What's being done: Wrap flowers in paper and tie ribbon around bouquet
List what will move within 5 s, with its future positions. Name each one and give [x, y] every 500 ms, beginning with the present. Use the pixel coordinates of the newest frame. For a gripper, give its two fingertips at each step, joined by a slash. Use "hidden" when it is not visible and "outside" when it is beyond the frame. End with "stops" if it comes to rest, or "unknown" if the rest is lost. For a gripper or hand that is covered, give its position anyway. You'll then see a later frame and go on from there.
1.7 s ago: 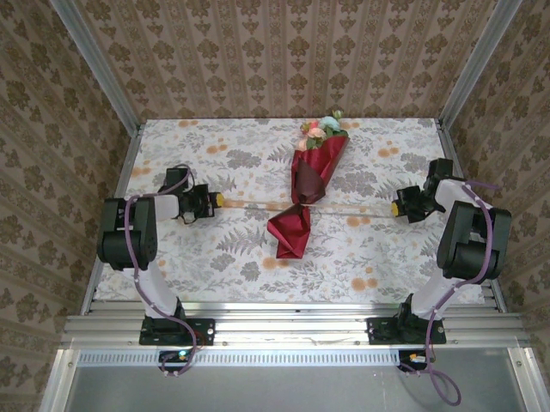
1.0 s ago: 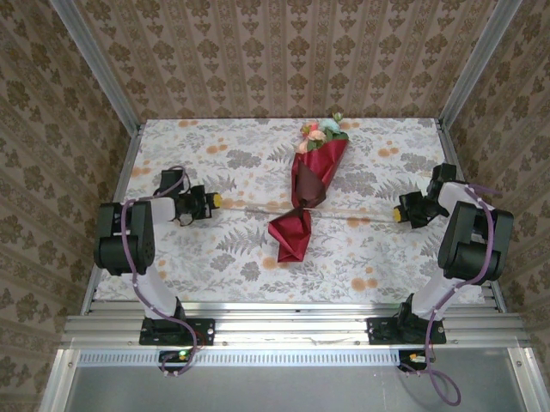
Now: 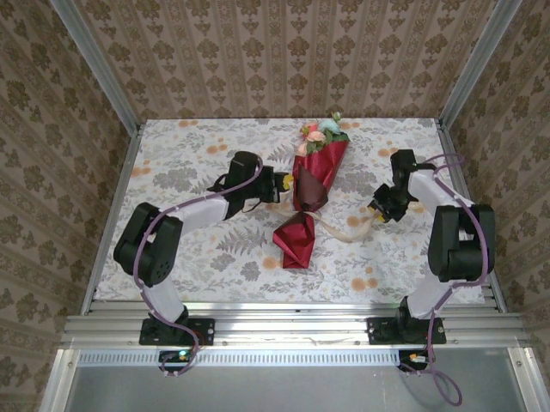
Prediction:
cream ribbon: [313, 216] [323, 221] [332, 225] [330, 223] [321, 212] [302, 205] [283, 197] [272, 197] [268, 202] [262, 212] [250, 239]
robot's left gripper: [292, 180]/[291, 179] [295, 170]/[295, 169] [297, 168]/[297, 167] [300, 179]/[300, 178] [300, 187]/[300, 186] [304, 204]/[304, 204] [301, 212]/[302, 211] [308, 219]/[308, 219] [307, 224]/[308, 224] stops
robot's right gripper: [373, 212]/[378, 217] [409, 194]/[421, 206] [414, 199]/[425, 209] [407, 194]/[407, 195] [340, 161]/[341, 161] [277, 123]/[277, 123] [246, 129]/[246, 130] [222, 155]/[222, 155] [214, 178]/[214, 178] [214, 187]/[215, 187] [215, 200]/[227, 197]

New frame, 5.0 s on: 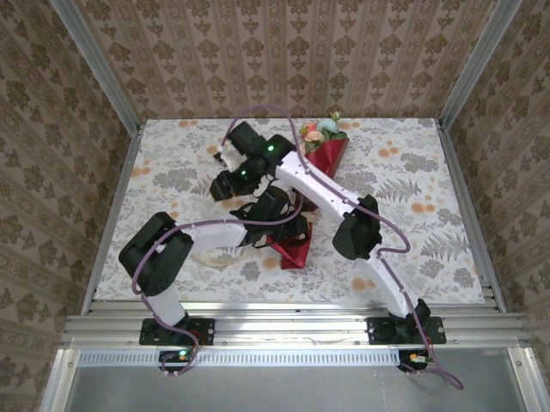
flower bouquet in red paper: [312, 188] [309, 187] [307, 187] [306, 186] [311, 182] [320, 179] [324, 179] stops
cream ribbon: [250, 239] [248, 238] [246, 236] [245, 235] [247, 233] [253, 230] [257, 228] [256, 228] [257, 228] [259, 226] [261, 225]
robot's left gripper: [307, 226]/[307, 226] [298, 213]/[298, 213] [298, 201]/[299, 200] [292, 199]/[293, 198] [291, 200]/[291, 199] [296, 193]/[296, 193] [299, 189]/[299, 189] [303, 187]/[303, 186] [306, 189]/[306, 188] [307, 188]/[307, 188] [308, 184]/[308, 183]
robot's right gripper: [215, 199]/[227, 196] [309, 150]/[320, 156] [326, 199]/[333, 209] [294, 221]/[306, 229] [305, 237]/[305, 237] [329, 230]/[329, 230] [332, 205]/[340, 210] [316, 198]/[322, 206] [309, 196]/[313, 206] [314, 201]/[314, 201] [327, 197]/[327, 197]

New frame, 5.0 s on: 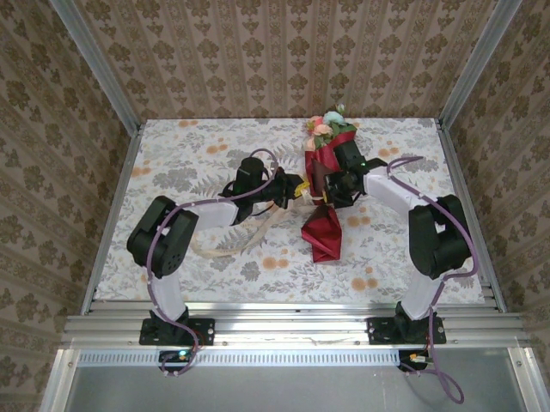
cream ribbon: [261, 225] [263, 224] [264, 224] [266, 223] [268, 223] [270, 222] [282, 222] [297, 224] [312, 220] [319, 216] [321, 215]
robot's left gripper: [308, 184]/[308, 183] [307, 183]/[307, 183] [304, 182]/[304, 181] [294, 182]/[294, 181] [287, 186]/[287, 186] [283, 185]/[283, 184] [290, 187]/[290, 187] [295, 188]/[295, 187] [301, 181]/[301, 180] [309, 171]/[309, 170] [316, 172]/[316, 171]
robot's right gripper: [327, 197]/[327, 197] [329, 192]/[329, 192] [326, 178]/[330, 191] [265, 236]/[280, 240] [256, 232]/[271, 236] [270, 234]/[270, 235] [287, 226]/[287, 226] [321, 215]/[321, 215] [343, 205]/[343, 205] [350, 205]/[350, 206] [347, 203]/[356, 206]

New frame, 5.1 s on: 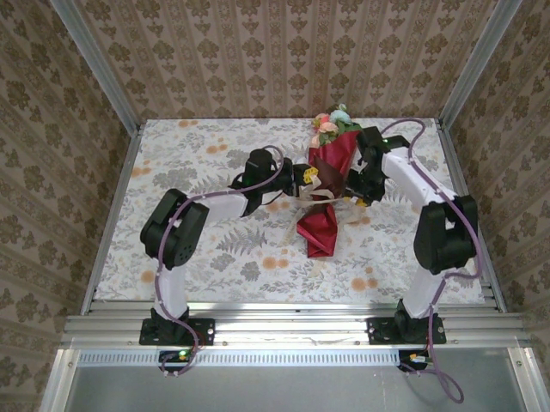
cream ribbon: [321, 215] [321, 215] [321, 215] [321, 215] [321, 215] [320, 215] [319, 215] [314, 215] stops
robot's left gripper: [316, 171]/[316, 171] [316, 169]/[315, 168] [313, 176]/[313, 175] [312, 175]/[312, 174] [311, 176]/[311, 175] [310, 178]/[310, 177] [307, 183]/[307, 180] [291, 206]/[291, 195] [264, 213]/[266, 197] [298, 211]/[300, 194] [307, 205]/[309, 188]
robot's right gripper: [348, 199]/[357, 203] [333, 191]/[338, 198] [319, 189]/[322, 199] [320, 189]/[323, 198] [322, 187]/[323, 192] [324, 188]/[324, 189] [324, 191]/[324, 192] [322, 198]/[322, 199] stops

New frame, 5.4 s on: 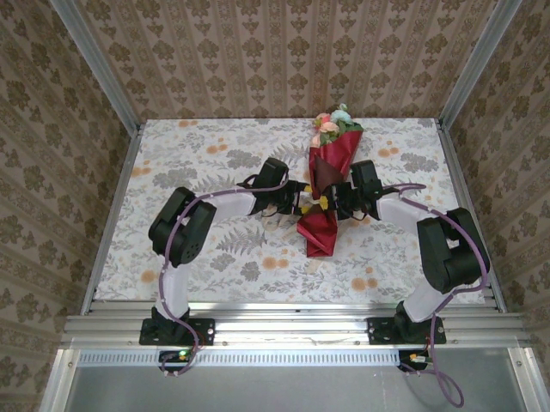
robot's left gripper: [308, 207]/[310, 192] [308, 210]/[311, 197] [310, 199]/[310, 199] [313, 194]/[313, 193] [312, 190]/[312, 190] [313, 188]/[313, 187] [312, 189]/[312, 188] [312, 188]/[312, 188] [312, 189]/[312, 188] [312, 189]/[312, 189] [306, 201]/[307, 189]
robot's right gripper: [322, 201]/[322, 202] [324, 201]/[324, 202] [324, 203]/[324, 204] [328, 207]/[328, 207] [326, 204]/[326, 206] [330, 194]/[332, 202] [328, 183]/[329, 191] [324, 190]/[325, 199] [323, 193]/[323, 202] [324, 194]/[324, 194] [327, 186]/[327, 186]

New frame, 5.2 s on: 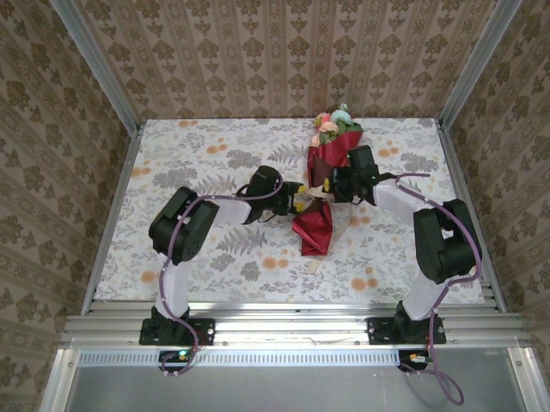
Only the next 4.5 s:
cream ribbon: [312, 212] [313, 211] [320, 209] [326, 208] [331, 207] stops
robot's left gripper: [303, 202]/[304, 190] [300, 194]/[300, 193] [305, 194]/[305, 194] [306, 196]/[306, 195] [300, 200]/[300, 200] [299, 199]/[299, 199] [297, 199]/[297, 198] stops
robot's right gripper: [327, 184]/[327, 184] [329, 183]/[329, 183] [356, 188]/[356, 188] [374, 196]/[374, 197] [384, 202]/[384, 202] [386, 207]/[386, 208] [386, 208]/[386, 208] [388, 208]/[388, 208] stops

